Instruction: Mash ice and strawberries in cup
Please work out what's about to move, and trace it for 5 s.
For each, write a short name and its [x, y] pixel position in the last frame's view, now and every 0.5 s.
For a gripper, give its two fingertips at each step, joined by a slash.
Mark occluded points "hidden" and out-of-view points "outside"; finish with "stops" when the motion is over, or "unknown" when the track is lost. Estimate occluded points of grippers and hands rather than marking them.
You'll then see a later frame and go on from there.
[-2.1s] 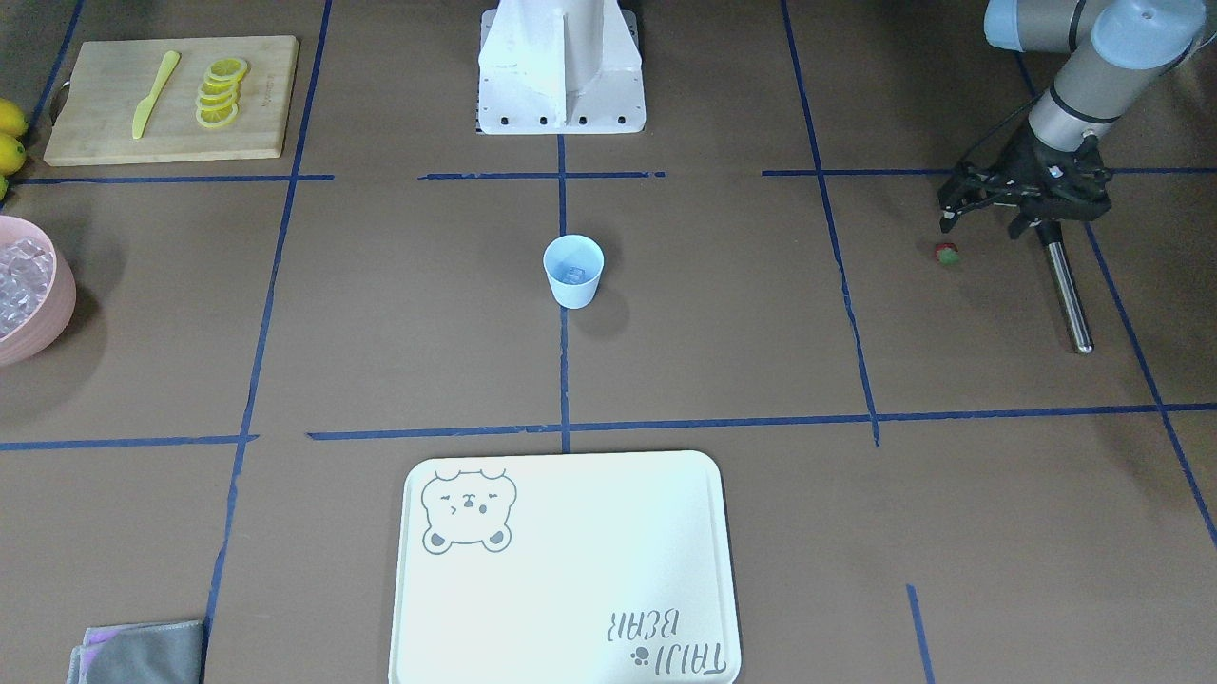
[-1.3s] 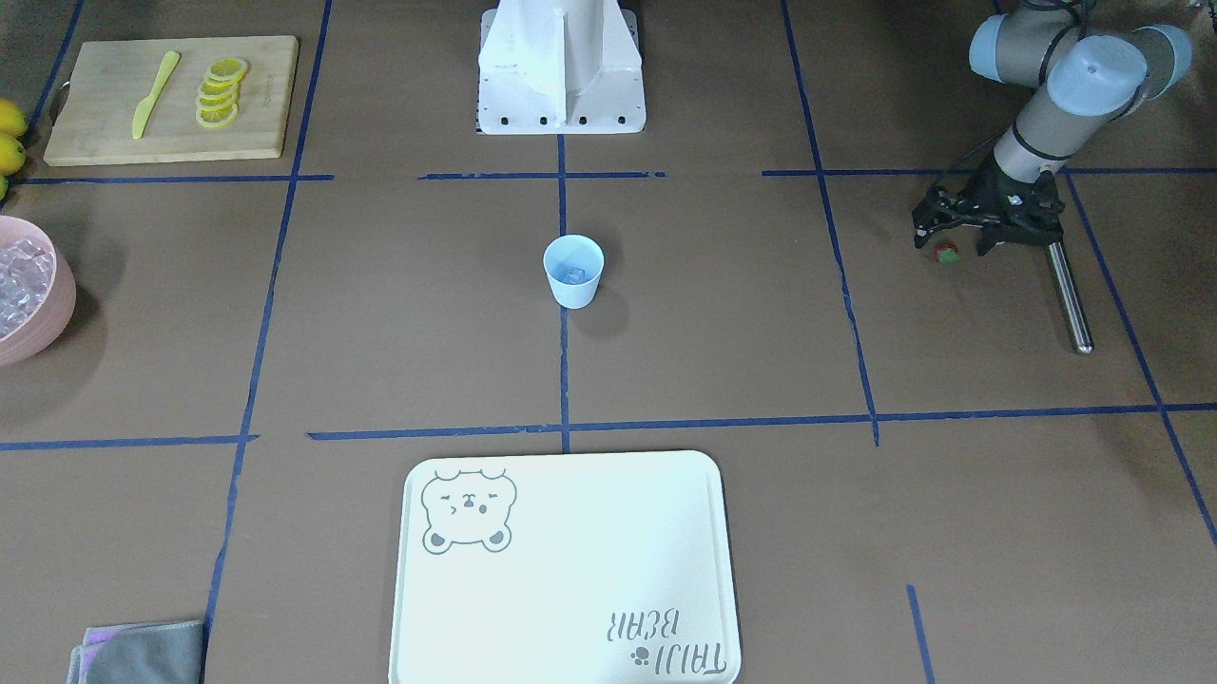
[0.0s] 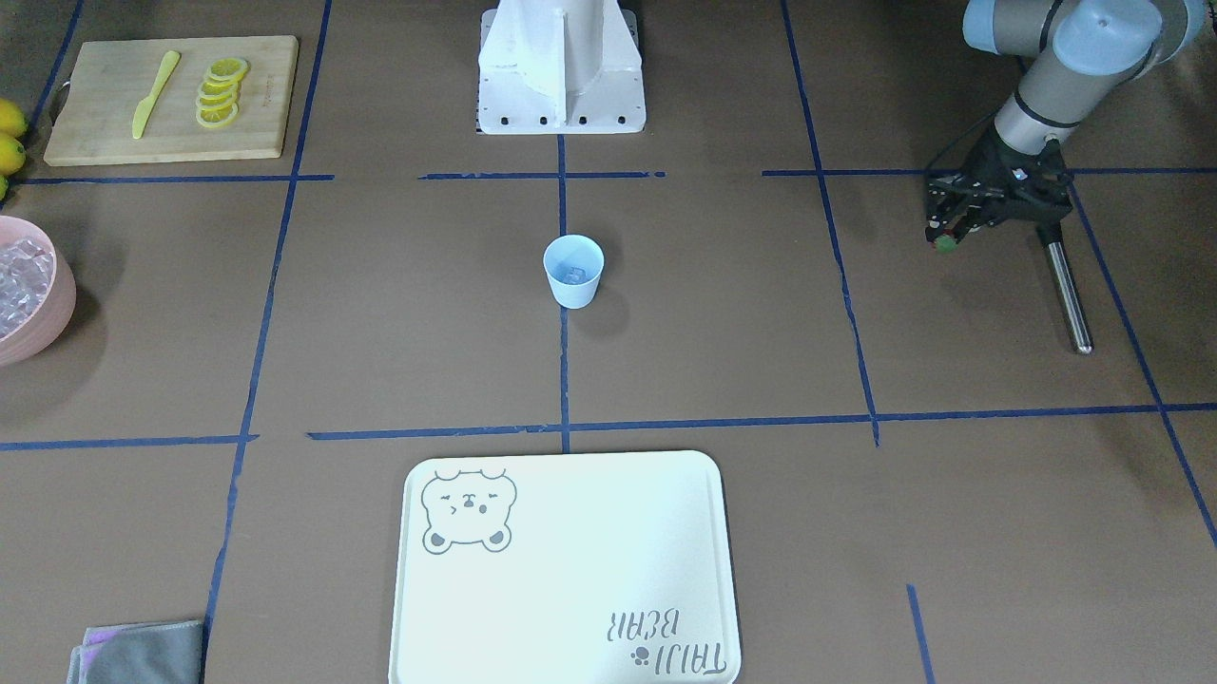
strawberry: [943, 241] [895, 195] [773, 186] [641, 181] [614, 204] [595, 229] [575, 254] [575, 263] [578, 269] stops
robot's left gripper: [945, 242]/[925, 240] [907, 198]/[883, 195] [802, 171]/[776, 169] [652, 177]/[627, 178] [571, 218]/[546, 220] [565, 253]/[542, 256] [577, 256]/[554, 258] [581, 249]/[536, 253] [608, 239]/[539, 244] [744, 247]/[673, 242] [962, 287]/[886, 278]

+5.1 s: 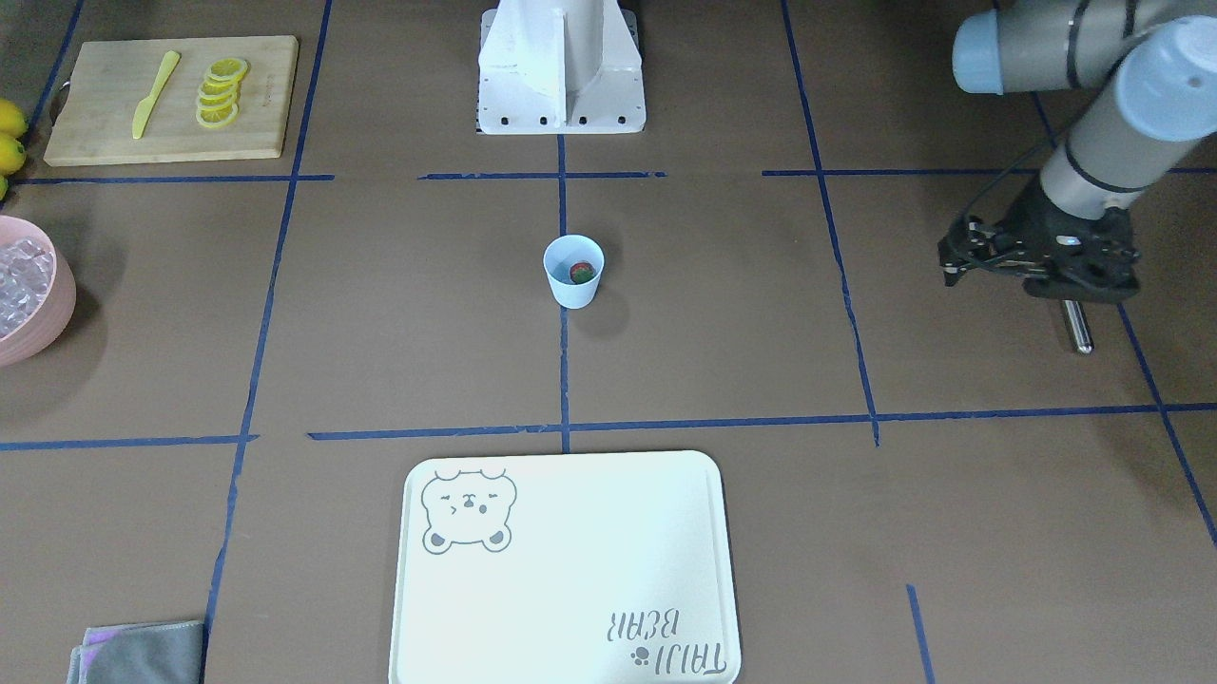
steel muddler with black tip: [1065, 285] [1065, 285] [1065, 285] [1065, 285] [1065, 285] [1061, 285] [1053, 284] [1038, 282] [1018, 277] [955, 261] [826, 227]
robot's left gripper: [1023, 290]/[946, 283] [1122, 302]/[1050, 296] [1132, 318]/[1068, 314] [1130, 323]/[1071, 323] [1119, 325]/[1061, 324] [1084, 326]/[1030, 325] [1064, 328]/[1034, 328] [1047, 327]/[1030, 326] [1039, 330]/[1020, 322] [1001, 311]/[979, 296] [910, 284]/[888, 262]

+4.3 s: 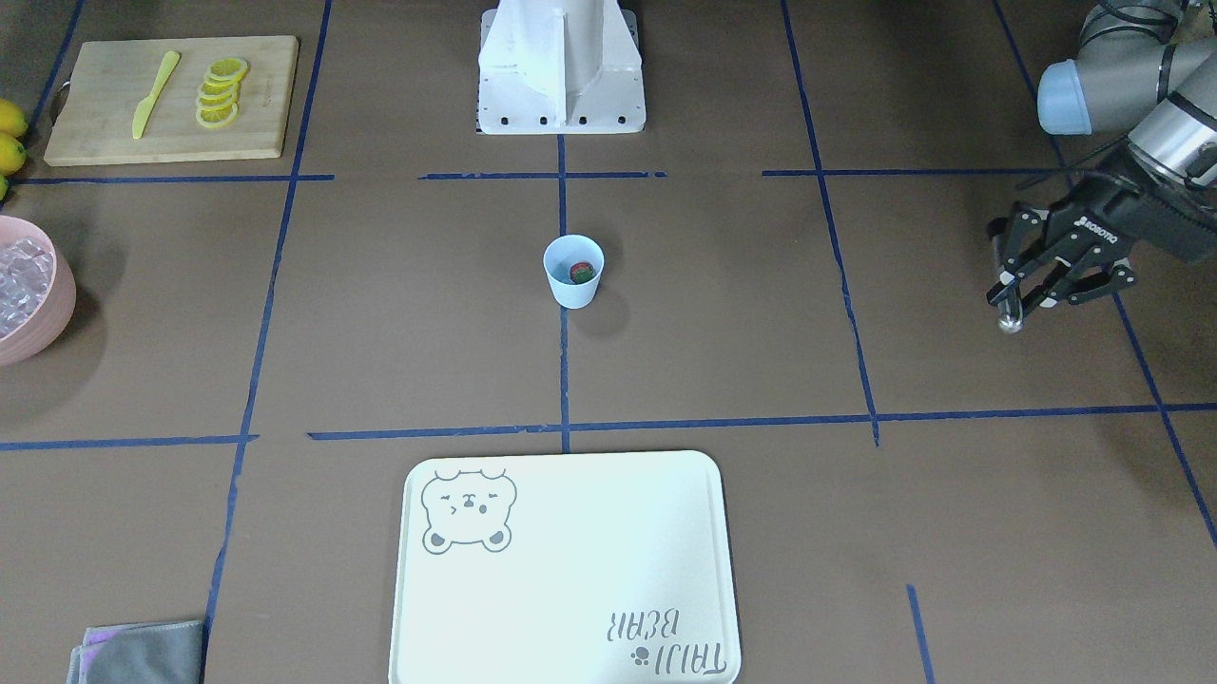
steel muddler with black tip: [1004, 274] [875, 240] [747, 206] [618, 173] [594, 187] [576, 205] [567, 214] [569, 214] [570, 213] [572, 186] [575, 146]
robot's left gripper: [1015, 321]/[994, 308] [965, 297]/[942, 278] [766, 259]/[749, 234] [611, 169]/[599, 144] [564, 156]/[554, 133] [558, 193]/[548, 172] [558, 208]/[548, 187] [562, 216]/[553, 196] [561, 202]/[551, 181] [556, 171]/[544, 149] [537, 131]/[521, 109]

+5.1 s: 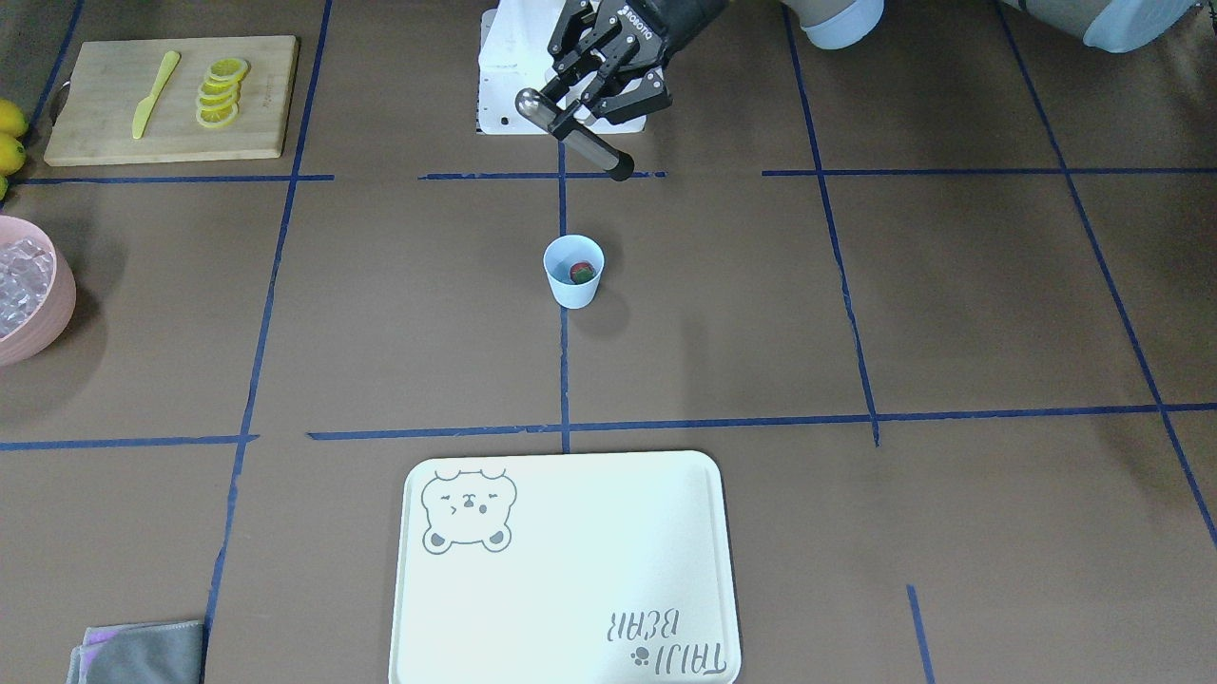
steel muddler with black tip: [576, 135] [704, 160] [832, 186] [960, 211] [1013, 229] [1061, 245] [1088, 259] [1088, 269] [1084, 276] stops
robot's left gripper: [549, 134]/[532, 114] [631, 198]/[612, 182] [789, 224]/[766, 212] [961, 250]/[934, 245] [1082, 257]/[1055, 259] [1105, 278]/[1081, 280] [1100, 306]/[1079, 307] [1101, 312]/[1081, 313] [1099, 320]/[1078, 321] [1112, 320]/[1066, 322] [1143, 307]/[1081, 306]

